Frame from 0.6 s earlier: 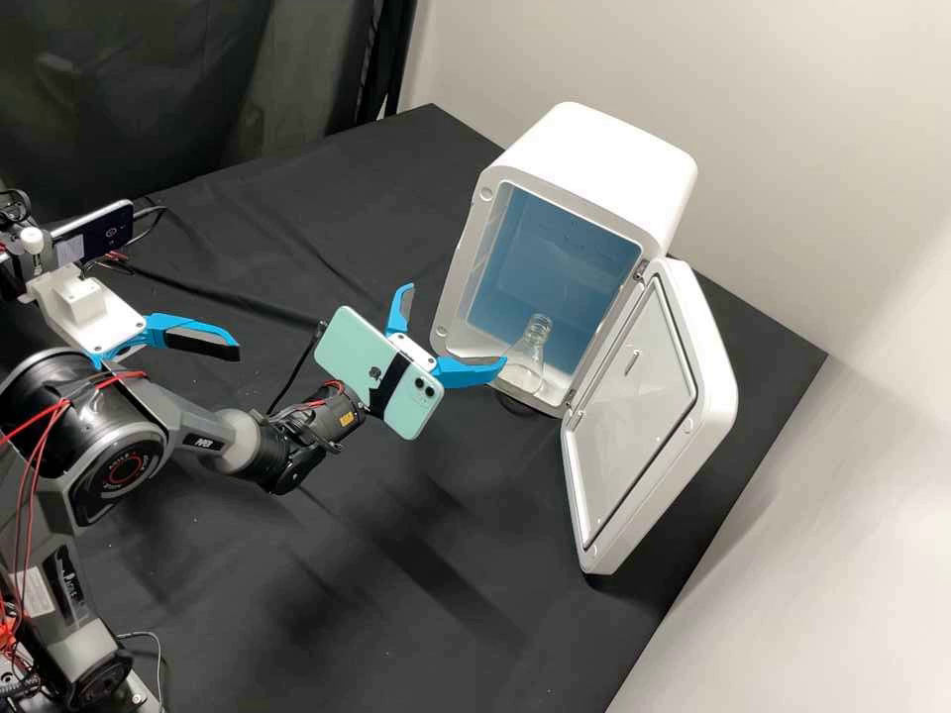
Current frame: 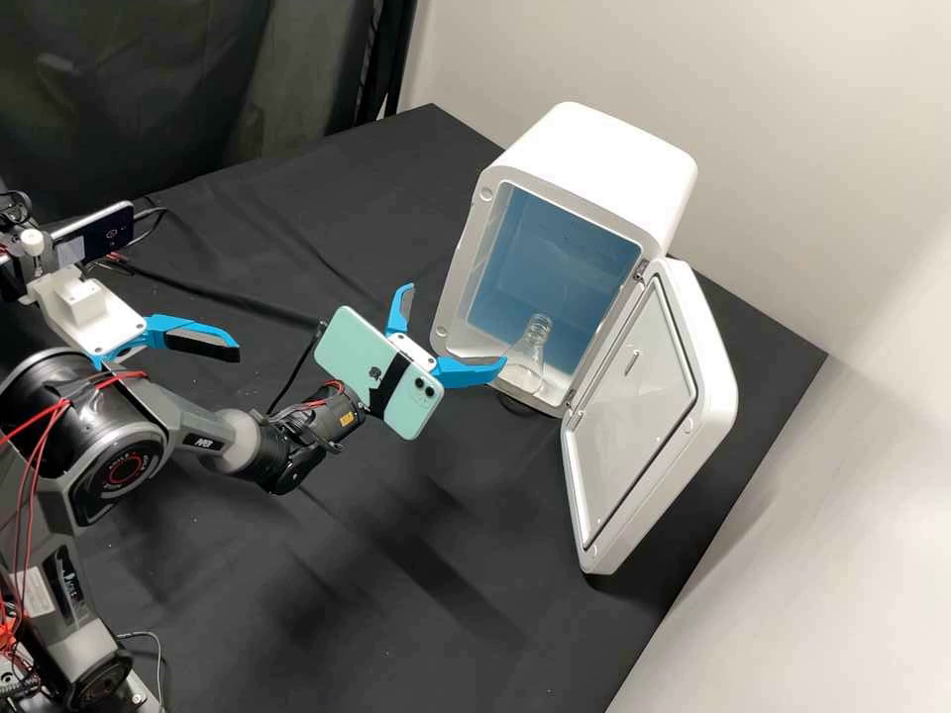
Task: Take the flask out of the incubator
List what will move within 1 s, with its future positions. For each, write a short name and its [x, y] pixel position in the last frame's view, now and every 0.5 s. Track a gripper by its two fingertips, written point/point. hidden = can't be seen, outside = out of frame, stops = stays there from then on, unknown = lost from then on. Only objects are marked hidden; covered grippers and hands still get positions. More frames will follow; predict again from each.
left gripper: [238, 354]/[150, 420] [275, 376]/[193, 446] [306, 344]/[230, 416]

